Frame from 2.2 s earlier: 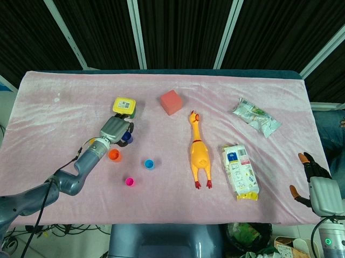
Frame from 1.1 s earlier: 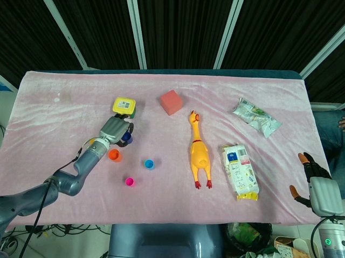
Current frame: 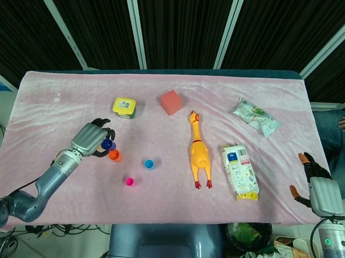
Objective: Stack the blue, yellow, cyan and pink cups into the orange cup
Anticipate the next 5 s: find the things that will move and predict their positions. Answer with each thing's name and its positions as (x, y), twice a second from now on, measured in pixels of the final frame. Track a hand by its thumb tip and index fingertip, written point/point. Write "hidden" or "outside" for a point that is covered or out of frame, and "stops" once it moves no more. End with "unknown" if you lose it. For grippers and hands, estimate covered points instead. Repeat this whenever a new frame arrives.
dark blue cup: (108, 145) (112, 150) (114, 153) stops
yellow cup: (96, 144) hidden hidden hidden (96, 144) hidden (96, 144) (96, 144) (95, 143) (99, 142) (108, 145)
left robot hand: (108, 152)/(112, 139) (111, 156)/(116, 144) (112, 160)/(120, 144) (116, 161)/(128, 141) (121, 156)/(134, 135) (107, 153)/(120, 132) (93, 152)/(102, 133) (92, 152)/(99, 135) (92, 150)/(98, 137) (96, 147)/(101, 136) (104, 151)/(110, 140)

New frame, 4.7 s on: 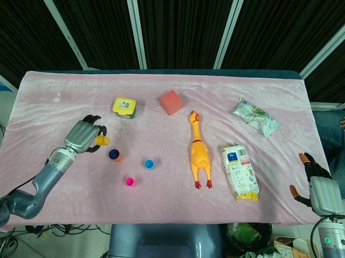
yellow cup: (102, 140) (112, 150) (113, 152) (114, 153) hidden (114, 154) (114, 154) (114, 154) (114, 154) hidden (114, 154)
cyan cup: (149, 164) (149, 164) (149, 164) (149, 164) (149, 164) (149, 164) (149, 164) (150, 164) (147, 162) (135, 150) (115, 148)
left robot hand: (99, 146)/(104, 135) (108, 155)/(115, 145) (109, 157)/(115, 147) (112, 157)/(124, 138) (128, 162)/(143, 140) (141, 167)/(158, 147) (144, 169)/(157, 153) (146, 168)/(155, 158) (144, 165)/(151, 157) (132, 154)/(138, 145) (111, 152)/(118, 142)
human hand: (344, 118)/(340, 122) (342, 118)/(338, 123) (343, 118)/(340, 122) (343, 118)/(339, 122) (343, 118)/(339, 122) (334, 131)/(326, 135) (328, 141)/(320, 144) (329, 138)/(321, 142) (336, 130)/(328, 135) (339, 127)/(332, 132) (339, 127)/(331, 132)

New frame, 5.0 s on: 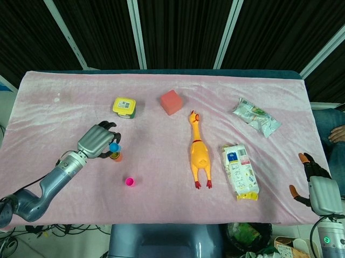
pink cup: (130, 182) (130, 182) (130, 182) (130, 182) (130, 182) (130, 182) (131, 182) (128, 174) (116, 157) (111, 152) (113, 152)
left robot hand: (111, 152)/(118, 142) (111, 156)/(118, 146) (111, 157)/(117, 148) (111, 160)/(124, 140) (118, 175)/(136, 155) (122, 185)/(139, 169) (126, 185)/(137, 174) (125, 177)/(132, 170) (114, 162)/(119, 153) (107, 156)/(113, 147) (110, 156)/(115, 147)

